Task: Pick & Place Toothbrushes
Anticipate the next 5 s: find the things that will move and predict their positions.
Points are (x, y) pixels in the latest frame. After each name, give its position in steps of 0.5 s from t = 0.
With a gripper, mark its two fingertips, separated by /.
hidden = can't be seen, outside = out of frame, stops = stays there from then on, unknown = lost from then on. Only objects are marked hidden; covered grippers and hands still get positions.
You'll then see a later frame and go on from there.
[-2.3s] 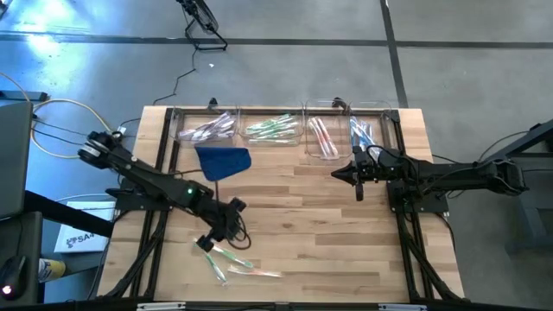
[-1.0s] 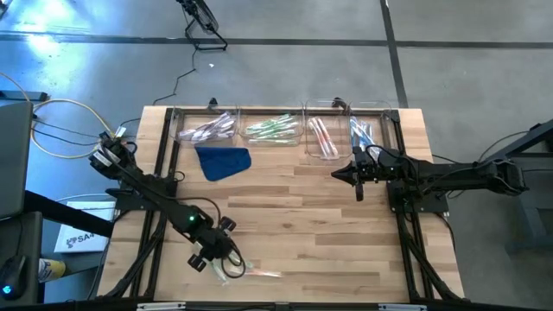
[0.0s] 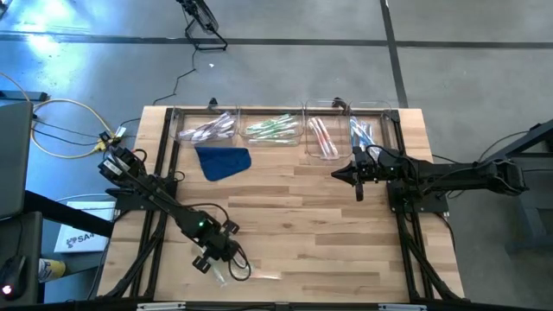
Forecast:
green wrapped toothbrush: (232, 257) (233, 249) (240, 231) (248, 213) (254, 191) (261, 160) (265, 129) (268, 123) stops
robot's left gripper: (221, 254)/(220, 255) (219, 249)/(219, 249) (227, 225)/(227, 226) (237, 206)/(237, 206) (241, 186)/(241, 187) (255, 152)/(255, 153) (262, 124)/(262, 125) (267, 115)/(267, 116) (267, 117)/(267, 118) (267, 116)/(268, 117) (268, 111)/(269, 118)

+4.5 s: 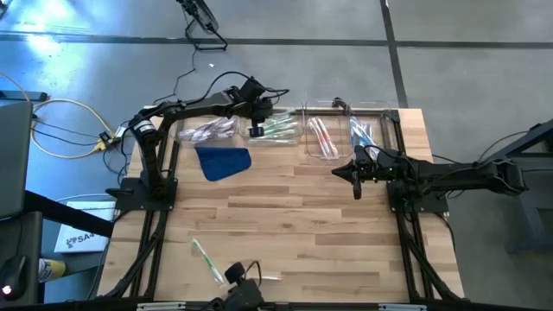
robot's left gripper: (267, 116)/(268, 117) (268, 111)/(269, 118) (271, 108)/(271, 116) (285, 136)/(282, 144) (262, 182)/(257, 189) (234, 202)/(230, 211) (234, 203)/(231, 212) (238, 199)/(235, 208) (244, 227)/(243, 229) (251, 253)/(251, 253) (245, 282)/(245, 282)

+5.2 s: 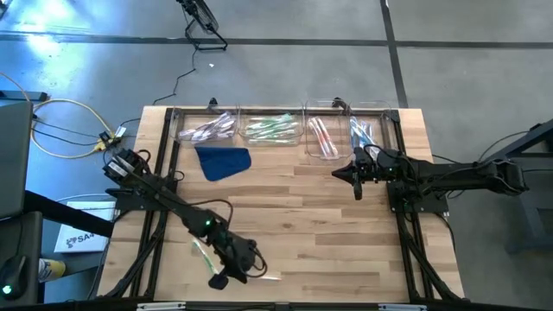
orange wrapped toothbrush: (254, 276) (254, 276) (254, 275) (270, 258) (283, 244) (287, 239) (290, 233) stops
robot's left gripper: (245, 284)/(245, 284) (247, 288)/(247, 288) (246, 284)/(246, 284) (260, 265)/(260, 265) (285, 231)/(285, 231) (293, 194)/(293, 194) (267, 170)/(267, 170) (247, 171)/(247, 171) (236, 170)/(236, 170) (229, 170)/(229, 170) (229, 171)/(229, 171)
robot's right gripper: (332, 173)/(332, 173) (332, 177)/(332, 177) (332, 178)/(332, 178) (332, 178)/(332, 178) (332, 179)/(332, 179) (332, 189)/(332, 189) (331, 188)/(331, 188) (331, 179)/(331, 179) (319, 178)/(319, 178) (295, 193)/(295, 193) (292, 205)/(292, 205)

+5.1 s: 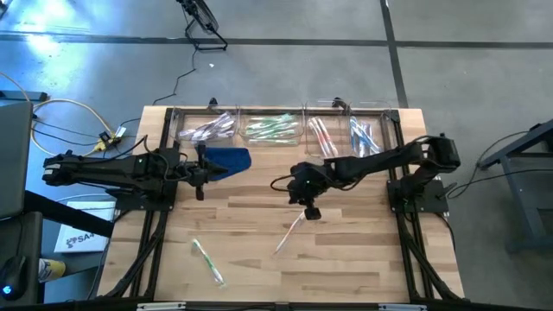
orange wrapped toothbrush: (291, 232) (291, 232) (291, 232) (289, 228) (287, 223) (284, 212) (292, 179) (319, 136) (327, 127) (327, 130) (327, 133)
robot's right gripper: (290, 203)/(290, 203) (294, 216)/(291, 207) (299, 229)/(294, 218) (297, 223)/(294, 217) (295, 217)/(295, 216) (292, 212)/(292, 212) (298, 174)/(298, 174) (328, 136)/(328, 136) (339, 135)/(339, 135) (340, 136)/(341, 136) (337, 136)/(343, 132)

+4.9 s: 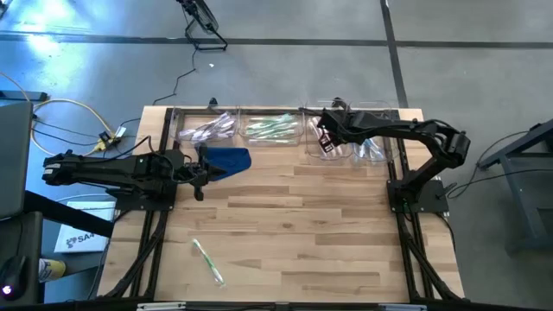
robot's left gripper: (227, 172)/(227, 172) (227, 172)/(227, 172) (226, 173)/(226, 173) (226, 174)/(226, 174) (224, 190)/(224, 190) (225, 212)/(225, 212) (215, 229)/(215, 229) (210, 243)/(210, 243) (210, 255)/(210, 255) (210, 250)/(203, 256) (203, 244)/(193, 251)
robot's right gripper: (337, 135)/(343, 132) (334, 128)/(338, 126) (313, 138)/(313, 138) (301, 163)/(301, 163) (294, 181)/(294, 181) (291, 175)/(291, 175) stops

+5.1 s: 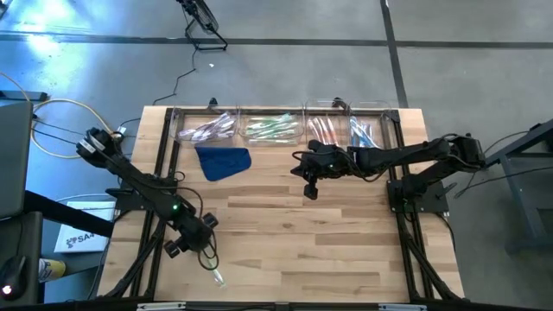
green wrapped toothbrush: (209, 263) (210, 263) (211, 263) (217, 250) (241, 207) (257, 156) (262, 127) (268, 124) stops
robot's left gripper: (202, 244)/(193, 251) (201, 243)/(195, 248) (200, 244)/(198, 245) (200, 237)/(199, 237) (227, 200)/(227, 201) (253, 135)/(253, 135) (254, 121)/(254, 121) (255, 118)/(255, 118) (254, 114)/(255, 120) (259, 114)/(259, 120) (262, 116)/(262, 123)
robot's right gripper: (292, 171)/(292, 171) (292, 171)/(292, 171) (292, 176)/(292, 176) (298, 186)/(298, 186) (311, 181)/(311, 181) (321, 176)/(321, 176) (321, 171)/(321, 171) (321, 171)/(321, 171) (321, 171)/(321, 171) (321, 170)/(321, 170) (326, 156)/(326, 156)

